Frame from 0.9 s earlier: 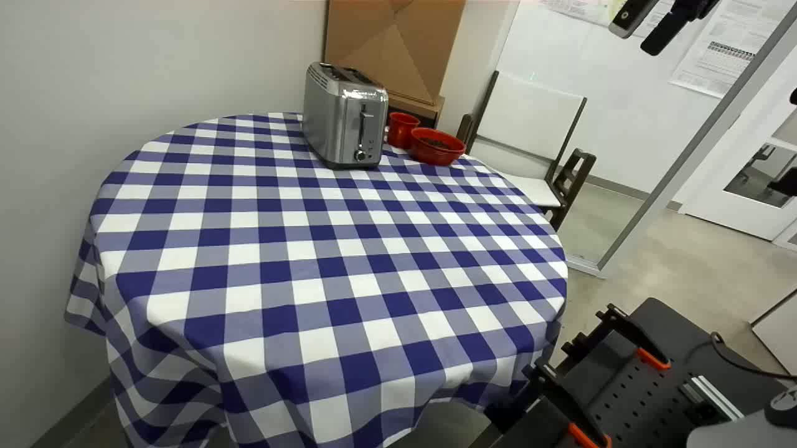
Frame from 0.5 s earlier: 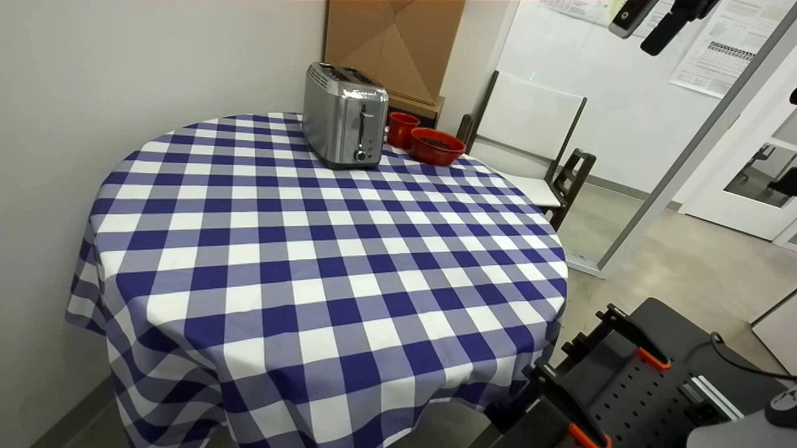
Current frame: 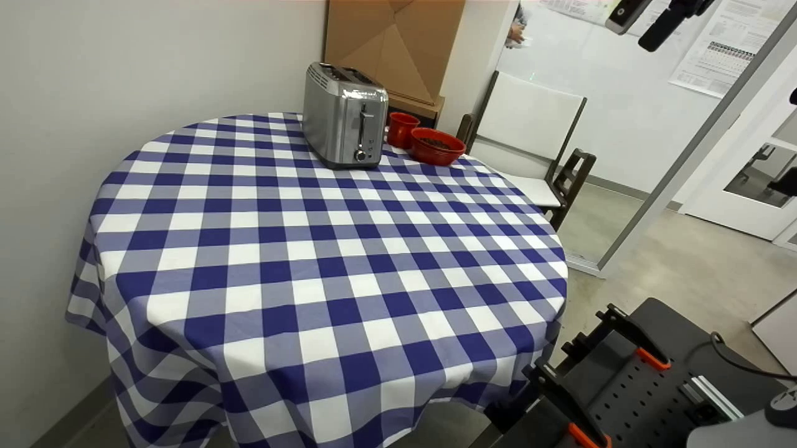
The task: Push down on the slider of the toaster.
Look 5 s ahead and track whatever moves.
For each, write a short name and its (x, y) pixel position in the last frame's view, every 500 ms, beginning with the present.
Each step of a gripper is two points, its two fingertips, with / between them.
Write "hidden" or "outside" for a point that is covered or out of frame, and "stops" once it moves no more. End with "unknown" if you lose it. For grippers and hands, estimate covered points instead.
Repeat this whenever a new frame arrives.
toaster slider lever: (367, 113) (367, 113) (367, 113) (367, 113) (367, 113) (367, 113) (367, 113) (367, 113) (366, 119) (365, 133) (364, 143)
gripper: (642, 47)/(611, 32) (600, 7)/outside (541, 42)/(501, 45) (499, 33)/(458, 39) (449, 62)/(408, 64) (415, 76)/(388, 75) (388, 87)/(384, 87) (372, 100)/(372, 100) (367, 113)/(367, 113) (364, 131)/(363, 131) (362, 139)/(361, 139)

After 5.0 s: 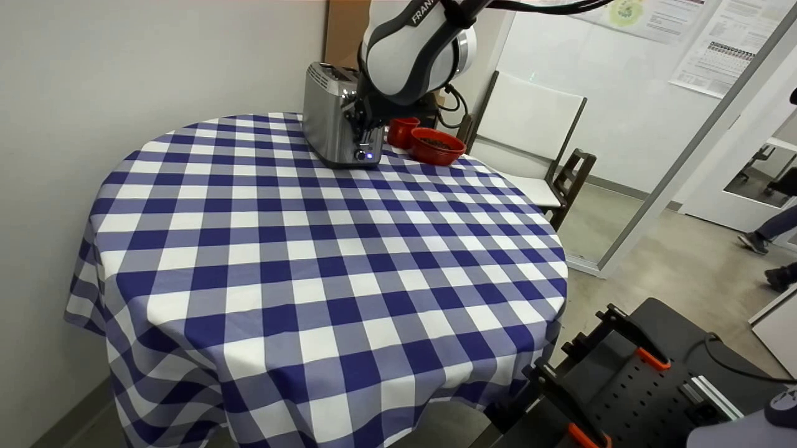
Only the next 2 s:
gripper: (362, 139)/(361, 139) (375, 136)/(362, 137) (397, 120)/(367, 122) (447, 106)/(408, 106) (484, 90)/(441, 87)

